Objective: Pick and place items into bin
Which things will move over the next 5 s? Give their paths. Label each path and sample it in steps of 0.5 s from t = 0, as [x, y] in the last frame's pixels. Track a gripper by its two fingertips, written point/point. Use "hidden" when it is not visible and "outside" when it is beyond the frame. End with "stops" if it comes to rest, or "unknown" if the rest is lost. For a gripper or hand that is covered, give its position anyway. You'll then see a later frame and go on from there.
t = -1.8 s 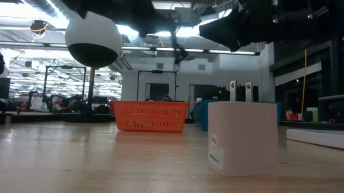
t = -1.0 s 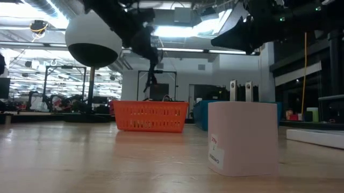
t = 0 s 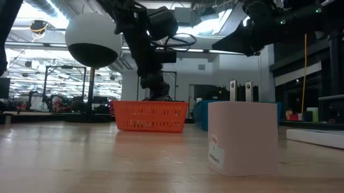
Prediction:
robot's left gripper: [160, 94]/[160, 95] [161, 92]/[162, 95] [172, 78]/[173, 82] [178, 44]/[178, 44] outside [164, 4]/[164, 4] [158, 3]/[158, 3] outside [98, 4]/[98, 4] [97, 18]/[97, 18] [97, 20]/[97, 20]
robot's right gripper: [213, 49]/[213, 49] [213, 48]/[213, 48] [214, 48]/[214, 48] [231, 38]/[231, 38] [251, 27]/[251, 27] [259, 36]/[259, 36] [272, 52]/[272, 52] [297, 56]/[297, 56] [309, 56]/[302, 59] [283, 114]/[250, 119] [273, 134]/[237, 134]

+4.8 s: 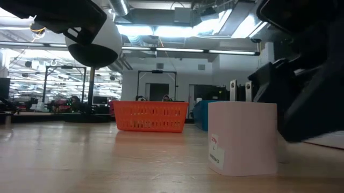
pink wall charger: [243, 137] [243, 137] [237, 135] [221, 101] [200, 33] [179, 20] [171, 30] [166, 27] [162, 21] [157, 19] [152, 20]
robot's left gripper: [97, 19]/[96, 18] [97, 21]/[96, 20] [97, 21]/[96, 21] [109, 25]/[108, 24] [128, 32]/[126, 29] [140, 39]/[139, 31] [160, 54]/[160, 46] [153, 28]/[150, 17] [153, 30]/[151, 19] [156, 23]/[154, 11] [158, 20]/[157, 13]
robot's right gripper: [276, 142]/[240, 140] [256, 130]/[229, 132] [248, 133]/[232, 133] [229, 128]/[221, 128] [209, 29]/[204, 36] [187, 25]/[184, 30] [175, 28]/[173, 33] [172, 34]/[171, 38] [167, 23]/[166, 27] [159, 7]/[159, 11] [158, 7]/[158, 11]

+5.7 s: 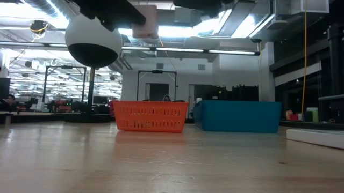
pink wall charger: [145, 21] [156, 49] [161, 71] [165, 93] [168, 110] stops
robot's left gripper: [146, 26]/[144, 21] [158, 53]/[158, 50] [162, 71]/[162, 70] [167, 98]/[168, 98] [166, 111]/[167, 111] [166, 110]/[167, 111] [163, 65]/[161, 62] [161, 37]/[157, 32] [160, 37]/[154, 31] [162, 38]/[156, 33] [157, 31]/[150, 22]
robot's right gripper: outside/[173, 4] [191, 16]/[190, 17] [207, 32]/[207, 32] [207, 32]/[207, 32] [207, 32]/[207, 32] [207, 32]/[207, 33] [207, 33]/[207, 33] [220, 27]/[220, 27] [272, 67]/[272, 67] [327, 112]/[327, 112] [334, 140]/[334, 140]

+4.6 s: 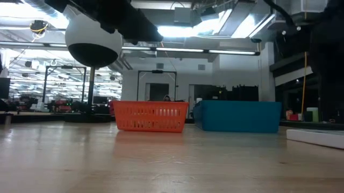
flat white box: [330, 139] [324, 140] [304, 142] [300, 142] [299, 142] [298, 142] [295, 142] [290, 142] [286, 142] [283, 143] [283, 143]
robot's left gripper: [161, 38]/[156, 32] [155, 29]/[147, 19] [152, 18]/[143, 6] [159, 35]/[151, 24] [174, 45]/[168, 34] [197, 59]/[195, 51] [208, 80]/[208, 80] [209, 79]/[207, 82] [205, 104]/[202, 114] stops
robot's right gripper: [329, 118]/[329, 118] [330, 143]/[330, 143] [289, 137]/[289, 137] [250, 122]/[250, 122] [291, 105]/[291, 105] outside outside outside outside [332, 126]/[332, 126] [335, 131]/[335, 131]

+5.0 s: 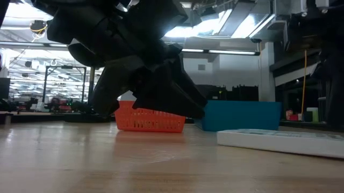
flat white box: [283, 143] [283, 143] [280, 141] [277, 140] [274, 138] [261, 138] [255, 136] [255, 134] [257, 132] [258, 129] [254, 121]
robot's left gripper: [205, 104]/[201, 115] [205, 104]/[202, 115] [205, 104]/[202, 115] [205, 104]/[197, 120] [207, 109]/[195, 130] [207, 113]/[196, 136] [217, 116]/[207, 139] [203, 128]/[190, 151] [208, 126]/[194, 149] [212, 126]/[204, 141] [207, 121]/[204, 126]
robot's right gripper: [334, 131]/[334, 131] [334, 138]/[334, 138] [337, 152]/[337, 152] [338, 153]/[338, 153] [334, 153]/[334, 153] [315, 148]/[315, 148] [312, 153]/[312, 153] [315, 154]/[315, 154] [321, 157]/[321, 157] [322, 157]/[322, 157] [293, 112]/[293, 112]

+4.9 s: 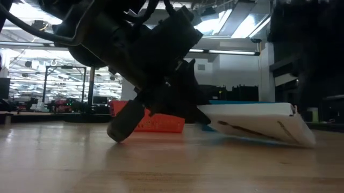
flat white box: [256, 122] [243, 107] [243, 54] [241, 72] [238, 88] hidden hidden hidden hidden hidden hidden
robot's left gripper: [208, 124]/[205, 129] [204, 102]/[202, 106] [210, 59]/[209, 61] [219, 59]/[219, 61] [219, 91]/[219, 92] [216, 92]/[216, 95] [217, 89]/[217, 93] [197, 56]/[197, 56] [148, 30]/[148, 30] [110, 41]/[110, 41] [98, 49]/[98, 49]
robot's right gripper: [300, 125]/[300, 125] [293, 62]/[293, 62] [304, 78]/[304, 78] [288, 100]/[288, 100] [273, 99]/[273, 99] [262, 94]/[262, 94] [263, 94]/[263, 94] [266, 95]/[266, 95] [265, 93]/[265, 93] [261, 89]/[261, 89] [251, 43]/[251, 43]

